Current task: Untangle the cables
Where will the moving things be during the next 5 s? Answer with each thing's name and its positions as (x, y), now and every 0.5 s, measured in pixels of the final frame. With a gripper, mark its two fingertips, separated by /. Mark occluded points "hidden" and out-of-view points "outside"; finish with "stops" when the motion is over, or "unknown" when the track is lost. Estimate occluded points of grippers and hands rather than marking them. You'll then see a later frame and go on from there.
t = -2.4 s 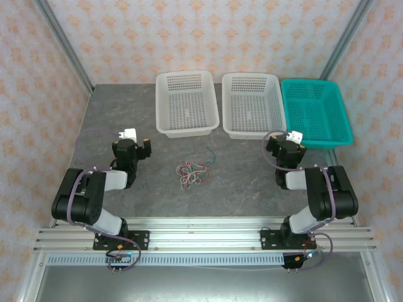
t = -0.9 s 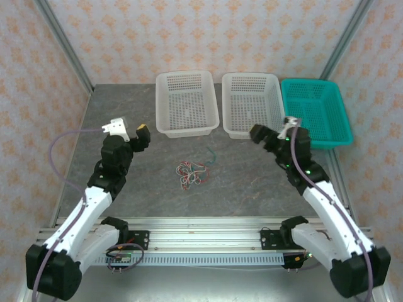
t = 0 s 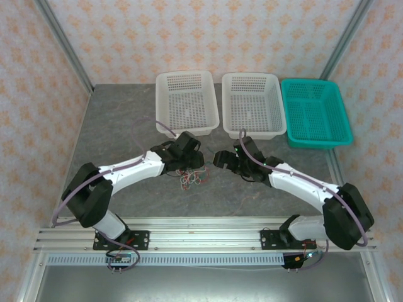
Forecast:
red cable: (192, 174) (192, 174) (192, 173) (192, 172) (193, 168) (198, 164) (197, 161) (193, 156) (190, 151) (195, 151) (206, 155)
white cable: (190, 175) (190, 175) (190, 175) (189, 175) (191, 173) (196, 172) (196, 171) (193, 168) (190, 164) (195, 165) (204, 169)
green cable: (203, 163) (203, 163) (203, 163) (203, 163) (203, 164) (204, 168) (204, 170) (201, 169) (199, 169) (205, 173) (216, 181)
robot's left gripper: (193, 161)/(201, 160) (195, 163)/(201, 162) (199, 161)/(204, 160) (202, 164)/(202, 164) (204, 152)/(204, 152) (202, 148)/(202, 148) (186, 131)/(186, 131) (169, 118)/(169, 118) (178, 124)/(178, 124) (188, 124)/(188, 124) (152, 120)/(152, 120)
robot's right gripper: (217, 160)/(235, 165) (218, 158)/(236, 164) (219, 157)/(237, 163) (219, 156)/(237, 163) (206, 158)/(221, 161) (198, 157)/(204, 157) (210, 165)/(213, 165) (218, 170)/(227, 171) (199, 154)/(210, 148) (182, 162)/(190, 159) (190, 158)/(192, 158)

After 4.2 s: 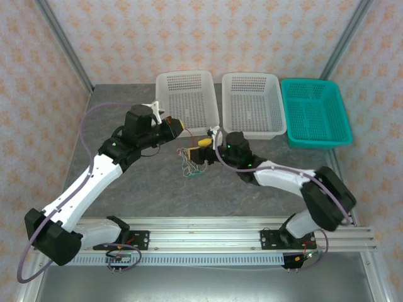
red cable: (188, 149) (199, 153) (210, 156) (216, 155) (213, 146) stops
white cable: (190, 163) (198, 167) (207, 171) (215, 172) (219, 169) (218, 171) (217, 172) (217, 171) (216, 169) stops
green cable: (198, 169) (209, 176) (220, 184) (230, 189) (235, 190) (236, 192) (235, 192) (234, 191) (232, 188) (230, 184) (227, 186)
robot's left gripper: (183, 125)/(183, 125) (188, 124)/(188, 124) (138, 122)/(138, 121) (141, 123)/(141, 123) (166, 141)/(175, 139) (196, 142)/(210, 141) (213, 143)/(220, 141) (210, 145)/(224, 145) (192, 139)/(209, 140) (216, 135)/(216, 135) (207, 134)/(207, 134)
robot's right gripper: (189, 150)/(199, 143) (184, 159)/(187, 157) (193, 158)/(195, 158) (220, 169)/(221, 169) (223, 165)/(224, 165) (220, 169)/(221, 168) (219, 170)/(220, 169) (220, 166)/(221, 166) (217, 161)/(218, 161) stops

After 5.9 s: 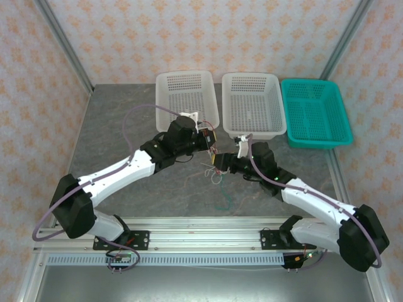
red cable: (213, 150) (215, 148) (220, 167) (221, 173) (213, 171) (214, 173) (217, 176) (219, 173) (223, 168) (233, 166) (244, 166)
white cable: (213, 168) (213, 165) (213, 179) (212, 185) (211, 183) (213, 183) (215, 183) (217, 179) (221, 172) (234, 171) (248, 171)
green cable: (222, 188) (206, 186) (210, 199) (207, 202) (201, 198) (200, 197) (199, 195) (200, 191) (206, 183) (214, 173) (222, 163)
robot's left gripper: (214, 135)/(214, 135) (216, 136)/(217, 136) (182, 129)/(182, 129) (172, 121)/(172, 120) (194, 157)/(201, 159) (204, 176)/(217, 175) (213, 176)/(213, 176) (216, 172)/(216, 172) (212, 159)/(212, 159) (199, 157)/(199, 157) (195, 164)/(195, 164)
robot's right gripper: (213, 157)/(220, 156) (211, 158)/(213, 157) (205, 159)/(206, 159) (216, 179)/(216, 179) (221, 153)/(231, 157) (234, 151)/(244, 157) (220, 152)/(230, 157) (221, 154)/(222, 154) (245, 148)/(245, 148) (287, 149)/(287, 150) (275, 150)/(276, 151)

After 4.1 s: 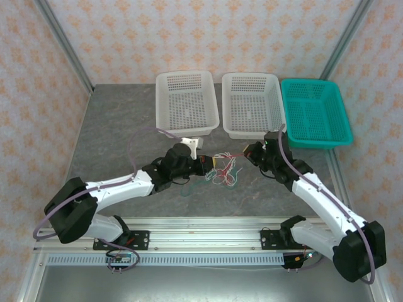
red cable: (224, 167) (235, 166) (247, 165) (240, 172) (240, 173) (238, 172) (228, 167) (228, 163) (234, 154) (237, 179) (237, 178)
white cable: (222, 171) (236, 171) (251, 171) (241, 183) (240, 184) (240, 183) (234, 180) (233, 173) (236, 159) (242, 170) (244, 169)
green cable: (207, 181) (215, 171) (224, 161) (214, 168) (213, 169) (210, 167) (205, 164) (205, 160) (212, 150) (218, 165) (225, 164)
robot's left gripper: (213, 160)/(213, 160) (190, 160)/(190, 160) (197, 161)/(197, 161) (192, 151)/(192, 151) (198, 155)/(198, 155) (185, 147)/(185, 147) (155, 141)/(155, 141) (167, 137)/(167, 136) (145, 137)/(145, 137) (162, 137)/(165, 135) (227, 170)/(232, 172)
robot's right gripper: (249, 150)/(249, 150) (294, 150)/(294, 150) (267, 150)/(267, 150) (259, 167)/(260, 168) (231, 155)/(244, 158) (231, 166)/(244, 167) (231, 165)/(243, 166) (231, 167)/(231, 168) (258, 152)/(258, 152) (253, 160)/(253, 160) (250, 156)/(251, 156)

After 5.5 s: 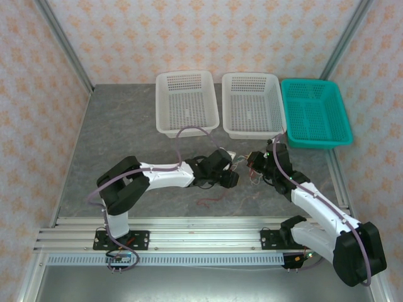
red cable: (237, 178) (231, 174) (224, 169) (217, 164) (212, 165) (212, 167) (209, 167) (215, 169) (213, 167) (215, 178) (213, 179)
white cable: (244, 169) (238, 169) (232, 168) (225, 167) (224, 170) (225, 171) (218, 172) (213, 173) (214, 171) (218, 176) (217, 177)
green cable: (225, 164) (222, 163) (219, 162) (216, 161) (211, 158) (199, 152) (198, 150) (208, 157) (208, 142) (220, 147) (221, 147)
robot's left gripper: (230, 176)/(236, 179) (234, 171)/(234, 171) (213, 143)/(213, 143) (207, 143)/(207, 143) (213, 152)/(214, 152) (215, 153)/(215, 153) (199, 151)/(199, 151) (199, 156)/(199, 156) (190, 152)/(190, 152) (194, 151)/(194, 151) (206, 163)/(212, 164)
robot's right gripper: (250, 156)/(251, 156) (255, 156)/(255, 156) (247, 158)/(247, 158) (247, 158)/(253, 162) (216, 160)/(227, 159) (211, 151)/(223, 147) (212, 154)/(213, 153) (214, 155)/(215, 155) (218, 156)/(219, 156) (230, 157)/(243, 162) (229, 155)/(243, 159)

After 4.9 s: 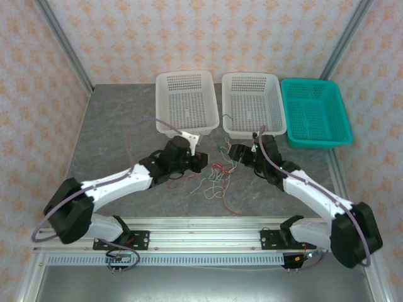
red cable: (214, 179) (209, 178) (205, 174) (215, 170) (215, 167) (213, 164) (215, 163) (189, 169) (177, 170) (186, 170) (186, 158)
white cable: (218, 177) (214, 176) (213, 168) (217, 163) (216, 161) (218, 161) (223, 165) (207, 170) (185, 168) (189, 168) (192, 156)
green cable: (221, 148) (220, 143) (217, 138) (215, 130) (213, 127) (215, 128) (227, 131) (209, 151) (199, 161) (197, 157) (194, 145)
robot's left gripper: (206, 156)/(208, 157) (197, 161)/(209, 162) (178, 158)/(196, 159) (185, 160)/(200, 169) (190, 162)/(203, 176) (202, 148)/(202, 148) (174, 139)/(174, 139) (168, 146)/(168, 146) (180, 141)/(180, 141) (192, 140)/(193, 140) (176, 138)/(176, 138)
robot's right gripper: (232, 150)/(246, 155) (225, 157)/(228, 157) (223, 149)/(223, 149) (225, 142)/(226, 142) (225, 140)/(225, 140) (226, 141)/(226, 141) (233, 147)/(233, 147) (230, 156)/(231, 156) (231, 160)/(246, 161) (185, 160)/(196, 153) (189, 157)/(196, 153)

